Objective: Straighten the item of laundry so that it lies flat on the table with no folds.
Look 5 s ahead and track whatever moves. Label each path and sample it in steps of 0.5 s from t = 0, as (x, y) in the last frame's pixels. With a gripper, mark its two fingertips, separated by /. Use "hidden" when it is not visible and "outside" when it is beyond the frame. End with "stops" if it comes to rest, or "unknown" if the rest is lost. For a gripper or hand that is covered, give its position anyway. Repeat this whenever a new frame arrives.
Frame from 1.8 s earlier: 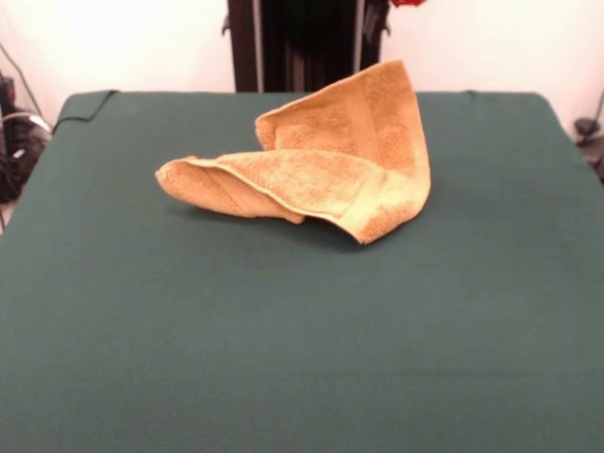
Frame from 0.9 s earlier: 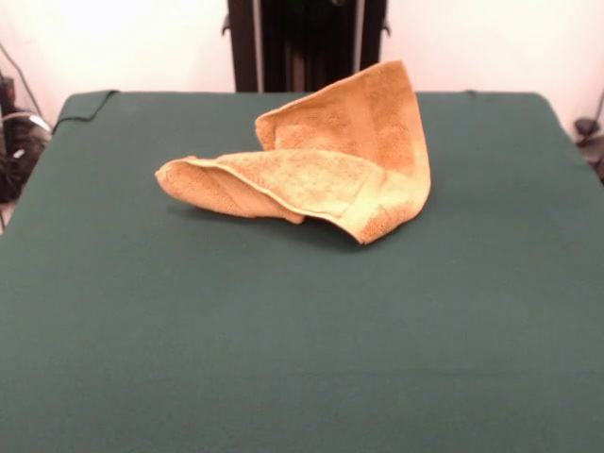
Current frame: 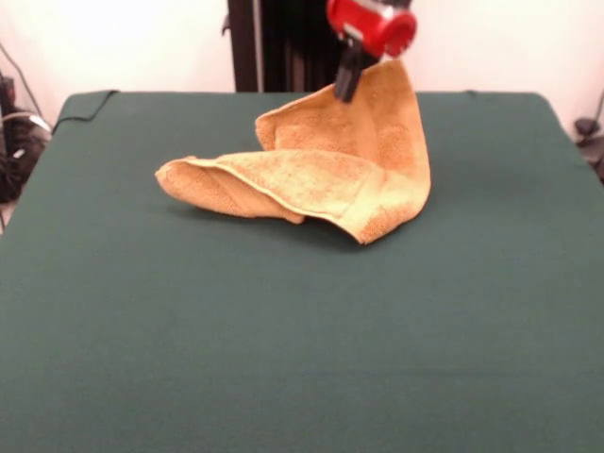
orange towel: (321, 164) (320, 165) (319, 165) (320, 162) (322, 161) (324, 163) (327, 167) (331, 176) (333, 186) (335, 196) (340, 215)
black robot gripper: (338, 95)/(346, 100) (359, 122)/(367, 126) (372, 132)/(381, 137) (380, 137)/(389, 141) (388, 141)/(396, 146) (399, 148)/(407, 153) (411, 155)/(418, 161) (423, 171)/(430, 177) (433, 196)/(441, 203) (442, 223)/(450, 230) (446, 269)/(454, 277)

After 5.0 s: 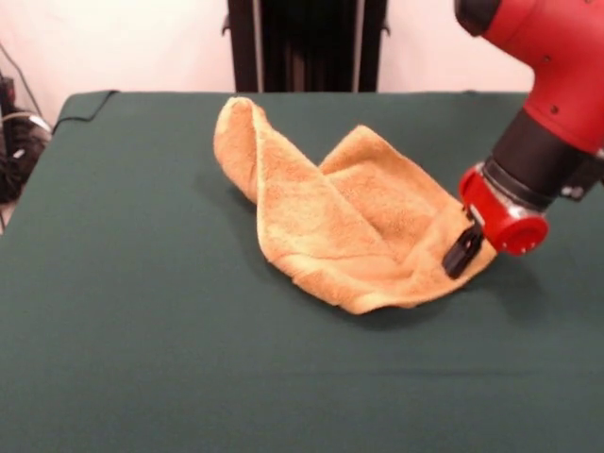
orange towel: (340, 215) (336, 241) (331, 265) (324, 277) (326, 286) (328, 291) stops
black robot gripper: (446, 269)/(454, 277) (437, 306)/(446, 315) (428, 340)/(437, 350) (418, 363)/(427, 375) (410, 381)/(417, 391) (420, 372)/(425, 381) (466, 316)/(471, 324) (345, 175)/(351, 181) (216, 71)/(224, 75) (209, 86)/(217, 91) (262, 103)/(271, 108)

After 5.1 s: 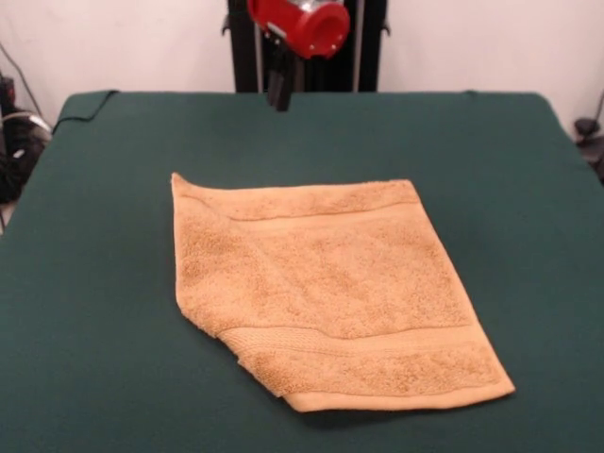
black robot gripper: (272, 105)/(281, 109) (266, 144)/(276, 149) (238, 191)/(247, 197) (211, 220)/(221, 226) (208, 225)/(219, 230) (209, 225)/(220, 230) (238, 217)/(249, 223) (294, 196)/(307, 202) (304, 161)/(316, 167) (338, 143)/(350, 150) (383, 166)/(394, 172)

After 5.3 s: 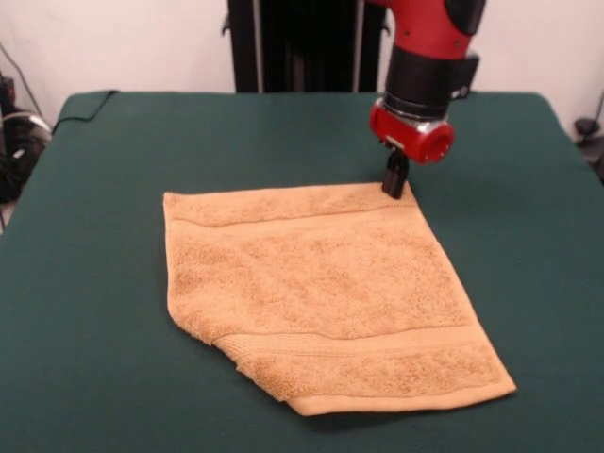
orange towel: (326, 293) (326, 293) (326, 293) (327, 293) (343, 289) (373, 275) stops
black robot gripper: (386, 193)/(396, 198) (386, 193)/(396, 198) (386, 193)/(396, 198) (391, 193)/(398, 198) (423, 195)/(428, 199) (477, 188)/(481, 191) (528, 168)/(533, 170) (497, 146)/(502, 148) (390, 86)/(395, 88) (294, 84)/(299, 86) (216, 115)/(219, 117)

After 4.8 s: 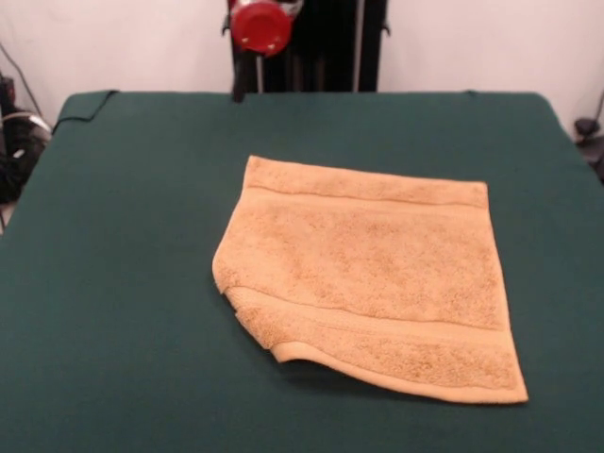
black robot gripper: (235, 99)/(239, 101) (217, 136)/(222, 138) (266, 163)/(272, 166) (291, 184)/(296, 188) (289, 193)/(293, 196) (282, 203)/(287, 206) (289, 208)/(293, 212) (305, 213)/(309, 216) (348, 213)/(352, 215) (378, 199)/(382, 201) (370, 175)/(375, 178)

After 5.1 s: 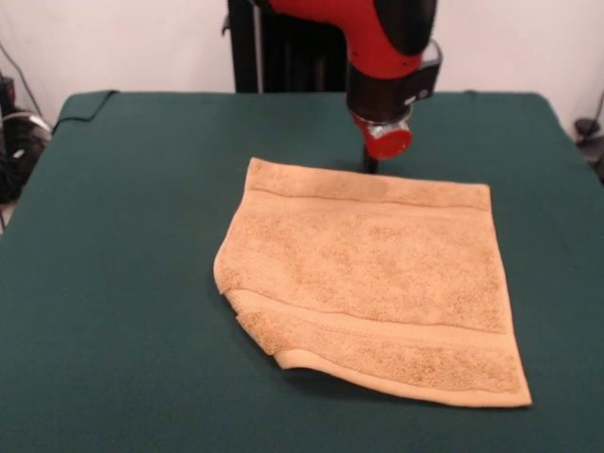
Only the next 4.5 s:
black robot gripper: (366, 170)/(372, 173) (362, 169)/(368, 172) (340, 152)/(346, 155) (283, 132)/(288, 134) (213, 145)/(217, 147) (225, 180)/(228, 181) (273, 211)/(276, 213) (298, 213)/(301, 216) (298, 218)/(302, 221) (298, 219)/(302, 221)

